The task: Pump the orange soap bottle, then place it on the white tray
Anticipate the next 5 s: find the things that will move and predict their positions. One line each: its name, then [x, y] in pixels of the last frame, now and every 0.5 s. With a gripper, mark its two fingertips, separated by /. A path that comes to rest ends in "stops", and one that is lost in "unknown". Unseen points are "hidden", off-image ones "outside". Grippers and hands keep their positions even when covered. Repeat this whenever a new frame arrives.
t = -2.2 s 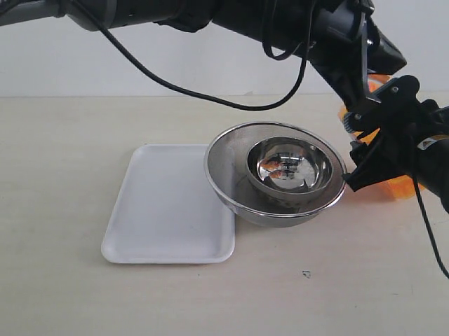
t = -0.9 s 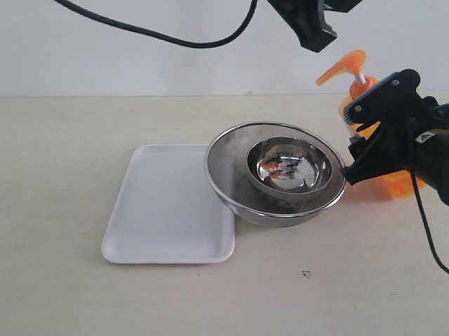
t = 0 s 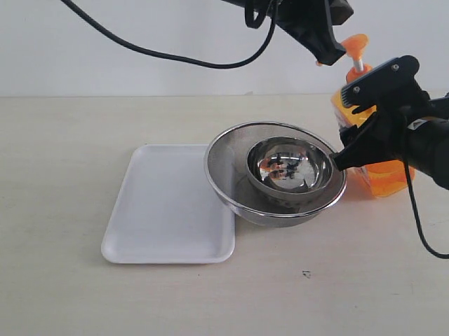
robot's left gripper: [347, 11]/[349, 14] [349, 26]/[351, 29] [351, 32]/[353, 35] [353, 36]/[355, 39] [348, 42]/[350, 45] [348, 47]/[350, 49] [348, 47]/[350, 50] [348, 41]/[350, 44] [344, 22]/[346, 25] [343, 31]/[345, 34] [343, 32]/[345, 35]
robot's right gripper: [343, 137]/[384, 114] [336, 134]/[376, 112] stops

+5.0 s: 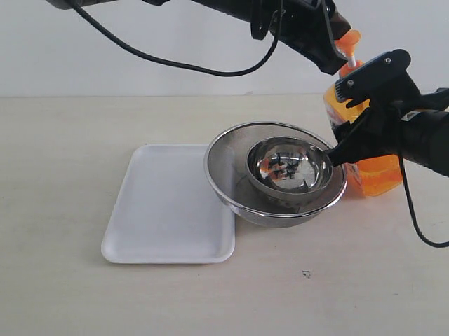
orange soap pump bottle: [363, 128] [363, 128] [366, 128] [368, 128] [367, 128] [365, 128] [363, 128] [365, 131] [378, 97] [293, 75] [138, 78]
robot's left gripper: [343, 32]/[345, 35] [346, 39]/[348, 42] [346, 47]/[348, 50] [346, 48]/[348, 50] [346, 48]/[348, 50] [345, 37]/[347, 40] outside outside outside outside outside
robot's right gripper: [335, 136]/[375, 113] [335, 136]/[375, 114] [337, 136]/[377, 113] [337, 136]/[377, 113] [337, 136]/[377, 113] [337, 136]/[376, 113] [334, 137]/[374, 114] [339, 133]/[381, 114] [363, 110]/[410, 87] [239, 14]/outside [110, 74]/[153, 46]

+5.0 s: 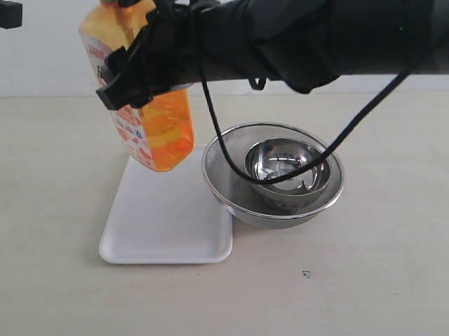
orange soap pump bottle: [138, 78] [154, 125] [151, 127] [151, 130] [155, 139] [155, 139] [154, 139] [154, 139] [154, 139] [152, 140] [147, 140]
robot's left gripper: outside outside outside outside outside outside outside [5, 37]/[8, 38] [68, 110]/[71, 111] [99, 114]/[102, 115] [103, 104]/[105, 106]
robot's right gripper: [110, 74]/[153, 46] [131, 127]/[168, 102] [122, 122]/[160, 97] [121, 120]/[162, 98] [115, 108]/[168, 84] [96, 97]/[154, 72] [117, 97]/[171, 74] [208, 120]/[210, 118] [208, 124]/[209, 124] [199, 120]/[200, 120] [176, 127]/[177, 127]

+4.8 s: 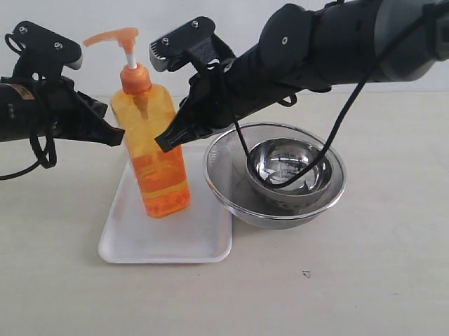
orange soap pump bottle: [149, 140] [142, 140] stops
robot's left gripper: [100, 109]/[102, 110] [108, 116]/[111, 117] [33, 97]/[37, 98] outside outside stops
robot's right gripper: [180, 124]/[181, 124] [170, 136]/[171, 136] [187, 132]/[187, 132] [267, 82]/[268, 82] [272, 64]/[273, 63] [272, 64]/[273, 63] outside outside outside outside outside

